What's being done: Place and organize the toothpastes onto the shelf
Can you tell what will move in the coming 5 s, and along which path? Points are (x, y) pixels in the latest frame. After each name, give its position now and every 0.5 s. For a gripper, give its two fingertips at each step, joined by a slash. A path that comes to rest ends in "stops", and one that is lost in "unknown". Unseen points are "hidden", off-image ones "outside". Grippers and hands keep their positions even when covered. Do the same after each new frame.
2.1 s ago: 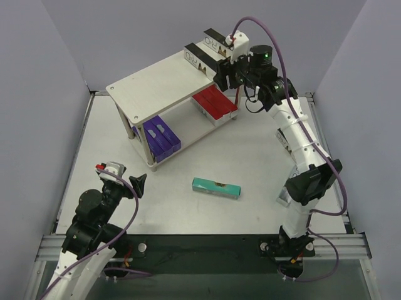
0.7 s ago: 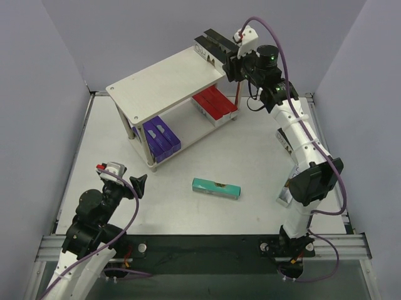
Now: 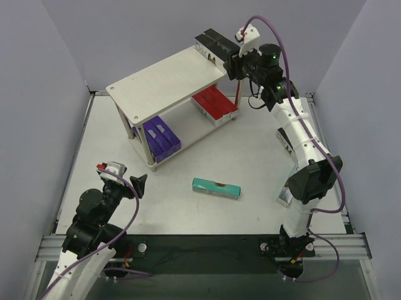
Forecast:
black and silver toothpaste box: (291, 145) (291, 145) (291, 145) hidden hidden hidden hidden (291, 145) (291, 145) (290, 145) (278, 141)
robot's right gripper: (225, 62)/(233, 58) (223, 61)/(234, 55) (212, 65)/(224, 58) (198, 74)/(212, 66) (193, 73)/(210, 65) (192, 69)/(211, 62) (191, 72)/(208, 62) (256, 86)/(278, 81) (294, 131)/(311, 140) (292, 149)/(307, 157) (267, 149)/(282, 153)

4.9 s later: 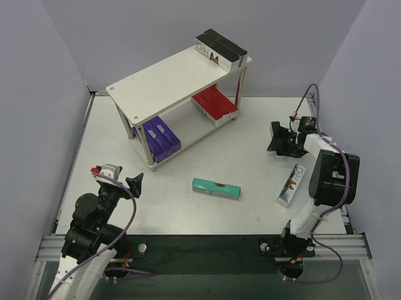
black and silver toothpaste box: (278, 141) (275, 140) (275, 139) (280, 135) (250, 98) (216, 57) (200, 60) (199, 65) (202, 64) (204, 61) (205, 60)
robot's right gripper: (269, 149)/(284, 154) (270, 150)/(284, 152) (268, 151)/(278, 152) (274, 152)/(282, 153) (275, 106)/(284, 105) (224, 82)/(232, 76) (206, 83)/(213, 77) (205, 76)/(216, 68) (207, 75)/(215, 69) (209, 70)/(218, 64) (207, 65)/(217, 58)

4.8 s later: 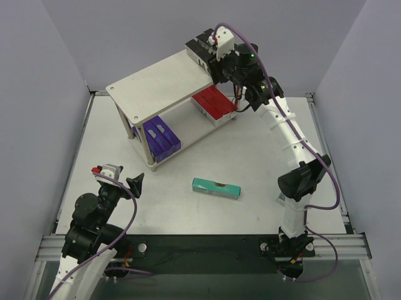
robot's right gripper: (208, 67)/(216, 61) (207, 64)/(218, 56) (205, 68)/(215, 59) (208, 66)/(214, 59) (209, 63)/(215, 57) (211, 61)/(217, 56) (209, 62)/(216, 56) (213, 71)/(230, 57) (242, 122)/(262, 113) (235, 175)/(251, 172) (226, 190)/(241, 190)

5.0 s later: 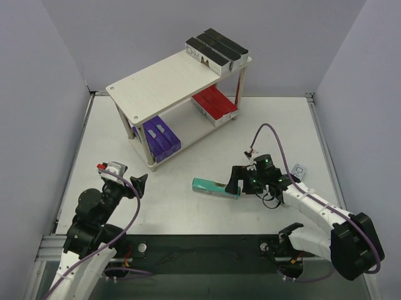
teal and silver toothpaste box: (216, 188) (201, 191) (200, 191) (197, 191) (196, 177) (189, 122) (158, 90) (144, 91) (142, 92) (142, 92) (130, 94)
robot's right gripper: (226, 190)/(241, 190) (207, 216)/(220, 207) (213, 212)/(226, 200) (206, 208)/(213, 201) (208, 200)/(213, 193) (201, 150)/(209, 143) (172, 115)/(180, 109) (152, 111)/(162, 102) (147, 112)/(160, 102) (147, 103)/(155, 97) (134, 103)/(142, 98)

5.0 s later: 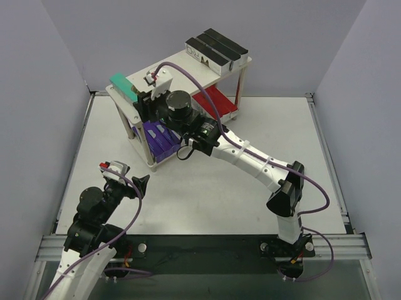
robot's right gripper: (134, 103)/(142, 98) (135, 102)/(143, 97) (131, 100)/(140, 96) (131, 100)/(139, 96) (129, 102)/(138, 98) (123, 106)/(142, 97) (190, 106)/(213, 100) (274, 169)/(293, 178) (276, 190)/(292, 203) (271, 193)/(284, 203) (272, 193)/(283, 200)

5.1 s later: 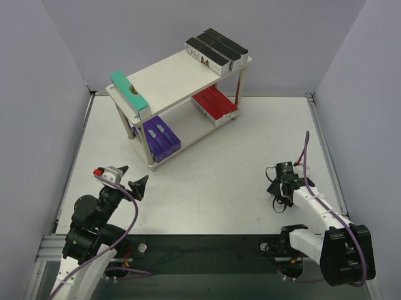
teal and silver toothpaste box: (291, 185) (270, 147) (237, 107) (198, 74) (171, 76) (166, 86) (168, 90) stops
robot's right gripper: (273, 193)/(282, 199) (258, 168)/(268, 170) (230, 133)/(238, 132) (195, 99)/(199, 101) (166, 95)/(169, 101) (162, 102)/(165, 110) (163, 100)/(168, 112) (165, 100)/(173, 114) (178, 107)/(192, 116) (173, 113)/(197, 107) (161, 109)/(181, 101)

